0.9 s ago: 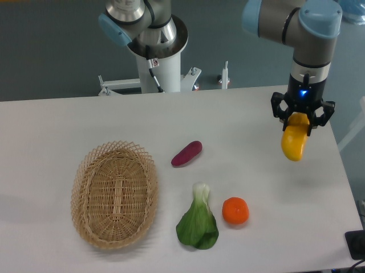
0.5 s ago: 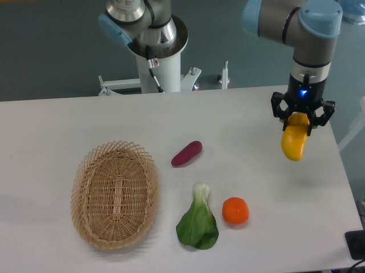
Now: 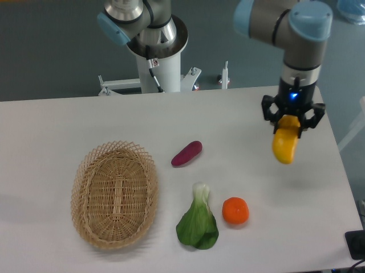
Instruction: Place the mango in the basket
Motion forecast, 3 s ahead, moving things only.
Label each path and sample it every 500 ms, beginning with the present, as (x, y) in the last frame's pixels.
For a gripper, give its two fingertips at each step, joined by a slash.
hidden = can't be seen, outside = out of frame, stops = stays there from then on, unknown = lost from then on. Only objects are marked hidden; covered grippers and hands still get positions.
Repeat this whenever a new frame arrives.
yellow mango: (286, 140) (229, 166) (168, 183) (126, 194) (115, 202) stops
gripper: (300, 134)/(280, 131) (249, 159)/(230, 158) (176, 177)/(159, 174) (134, 186)/(117, 182) (126, 194)/(109, 190) (132, 198)/(102, 190) (133, 199)/(102, 192)

